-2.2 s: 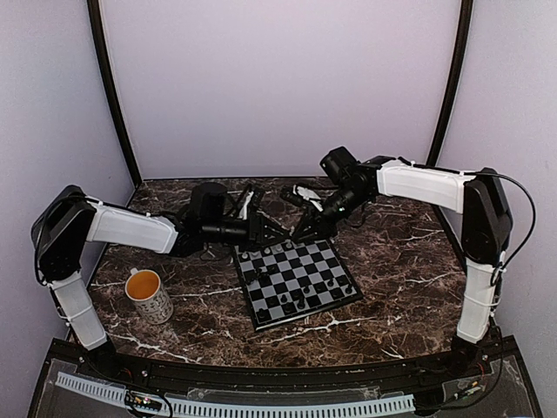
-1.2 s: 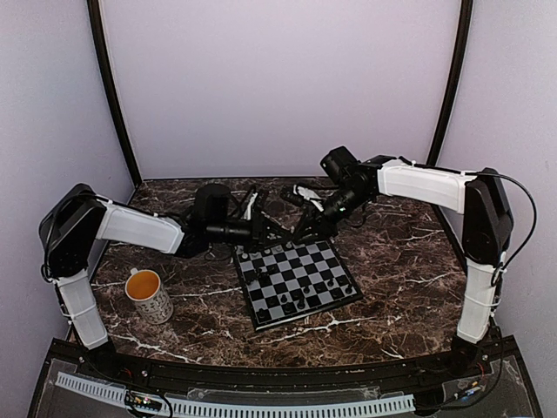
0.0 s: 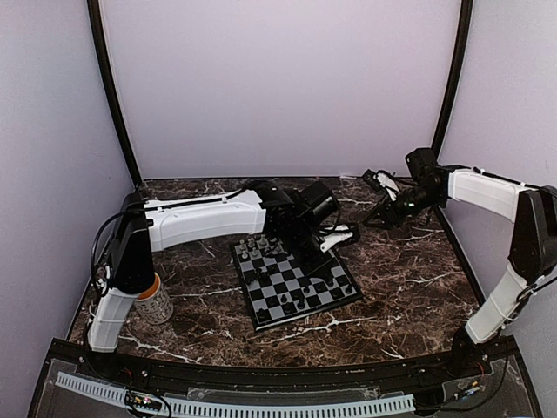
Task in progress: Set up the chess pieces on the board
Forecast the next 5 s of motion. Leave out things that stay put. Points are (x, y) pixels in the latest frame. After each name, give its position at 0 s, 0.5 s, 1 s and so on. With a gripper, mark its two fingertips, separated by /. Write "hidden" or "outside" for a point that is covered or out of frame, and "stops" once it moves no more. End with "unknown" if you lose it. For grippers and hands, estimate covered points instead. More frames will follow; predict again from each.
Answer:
black chess piece: (326, 276) (323, 289) (323, 294) stops
robot's left gripper: (326, 275)/(327, 277) (323, 287)/(324, 290) (322, 291)/(323, 294) (323, 291)/(325, 295) (324, 289)/(329, 298) (324, 289)/(328, 296) (324, 290)/(326, 294) (327, 291)/(329, 294) (326, 288)/(330, 297) (306, 251)/(313, 262) (259, 257)/(266, 264)
robot's right gripper: (364, 224)/(370, 216) (364, 225)/(370, 217) (364, 225)/(370, 218) (364, 226)/(369, 219) (364, 227)/(369, 219) (364, 228)/(369, 220) (364, 228)/(369, 220) (364, 228)/(369, 220) (364, 229)/(370, 221) (366, 222)/(372, 214) (366, 179)/(385, 163)

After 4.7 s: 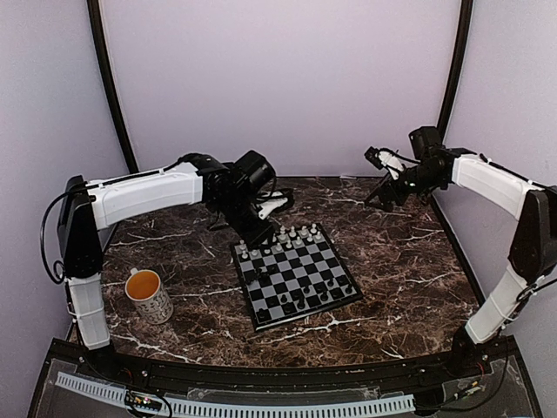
black chess pawn: (271, 269) (271, 269) (271, 269) (271, 269) (271, 269) (281, 258) (287, 252) (290, 250) (290, 250) (303, 254) (311, 279)
robot's left gripper: (263, 239)/(271, 249) (263, 264)/(268, 271) (263, 272)/(268, 278) (264, 275)/(268, 280) (267, 270)/(271, 275) (281, 252)/(285, 256) (286, 251)/(289, 255) (287, 250)/(290, 254) (287, 250)/(290, 255) (270, 234)/(280, 250) (244, 207)/(261, 221)
robot's right gripper: (366, 202)/(379, 186) (362, 183)/(379, 168) (360, 189)/(376, 175) (359, 192)/(374, 179) (353, 189)/(366, 181) (308, 239)/(311, 235) (295, 238)/(297, 237) (292, 240)/(292, 239) (290, 243)/(290, 243) (303, 246)/(303, 244) (308, 280)/(308, 276)

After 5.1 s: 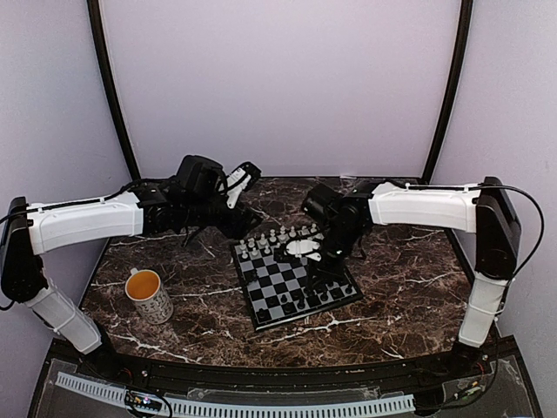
robot's left gripper: (242, 206)/(260, 220) (242, 208)/(259, 221) (243, 212)/(260, 225) (243, 214)/(260, 228) (243, 215)/(260, 229) (243, 220)/(261, 232) (239, 260)/(253, 269) (240, 276)/(251, 285) (244, 280)/(250, 284) stops
robot's right gripper: (309, 288)/(309, 284) (310, 293)/(309, 289) (310, 294)/(309, 289) (311, 297)/(310, 292) (313, 302)/(311, 290) (318, 278)/(317, 263) (324, 262)/(325, 247) stops

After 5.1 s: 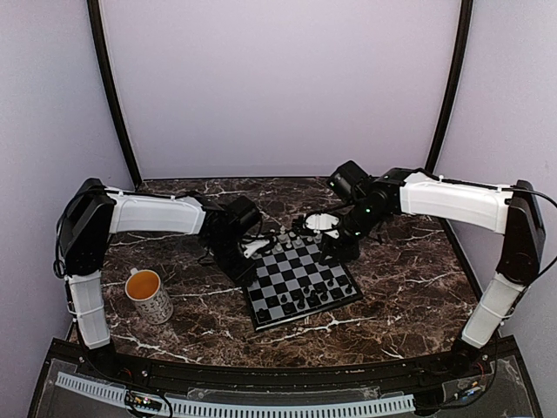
black chess pawn: (249, 280) (249, 280) (250, 274) (258, 264) (266, 254) (268, 250) (267, 250) (266, 249) (264, 254) (260, 271) (261, 290)
robot's left gripper: (245, 281)/(251, 286) (245, 281)/(250, 286) (250, 271)/(254, 274) (264, 246)/(266, 250) (267, 245)/(269, 249) (267, 246)/(269, 250) (266, 246)/(268, 251) (264, 245)/(269, 254) (238, 207)/(251, 226) (202, 191)/(220, 204) (201, 191)/(220, 204)
robot's right gripper: (321, 263)/(322, 250) (321, 263)/(322, 249) (320, 255)/(323, 241) (291, 231)/(298, 223) (275, 243)/(278, 244) (271, 243)/(273, 244) (269, 246)/(270, 246) (267, 244)/(268, 244) (273, 245)/(274, 244) (258, 269)/(259, 267) (258, 296)/(258, 292)

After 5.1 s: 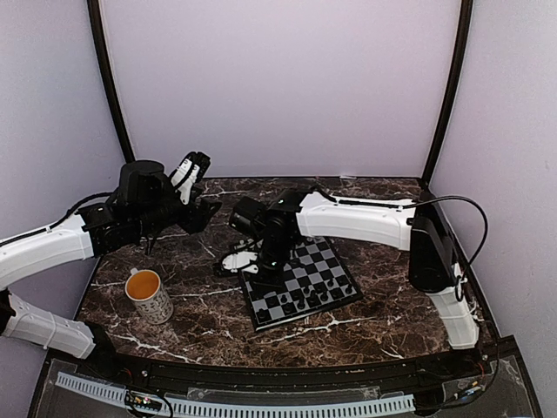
robot's left gripper: (201, 191)/(220, 204) (201, 191)/(220, 204) (202, 193)/(221, 206) (203, 194)/(222, 206) (205, 195)/(224, 208) (206, 197)/(224, 210) (207, 199)/(226, 212) (208, 201)/(226, 214) (209, 202)/(227, 215) (202, 194)/(221, 204) (238, 248)/(247, 259)
robot's right gripper: (258, 296)/(259, 292) (261, 300)/(261, 296) (262, 303)/(262, 299) (262, 302)/(261, 295) (263, 303)/(262, 295) (262, 305)/(262, 300) (262, 305)/(262, 301) (259, 305)/(259, 301) (259, 307)/(259, 299) (271, 256)/(272, 243) (307, 271)/(308, 259)

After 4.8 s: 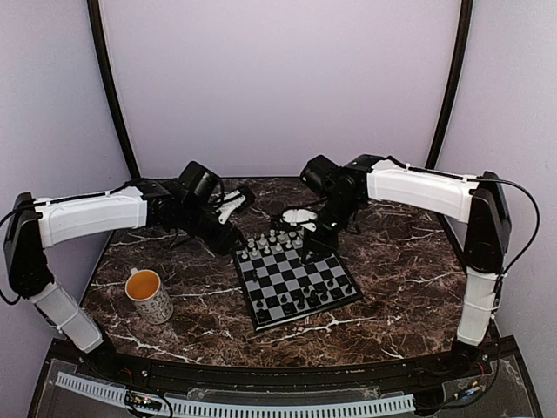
black chess pawn: (255, 274) (255, 274) (255, 274) (259, 278) (260, 279) (259, 280) (255, 280) (253, 280) (261, 259) (266, 246) (266, 244)
robot's left gripper: (234, 236)/(245, 246) (236, 262)/(245, 276) (243, 262)/(251, 277) (256, 267)/(262, 281) (261, 271)/(266, 283) (257, 273)/(262, 283) (253, 279)/(257, 286) (253, 280)/(256, 285) (262, 254)/(265, 258) (263, 242)/(266, 246) (262, 240)/(265, 244)
robot's right gripper: (304, 262)/(305, 251) (305, 267)/(307, 255) (307, 269)/(308, 257) (306, 269)/(308, 257) (307, 267)/(308, 255) (307, 268)/(308, 255) (306, 268)/(308, 256) (308, 255)/(310, 242) (331, 172)/(343, 168) (280, 234)/(287, 235) (270, 237)/(274, 240)

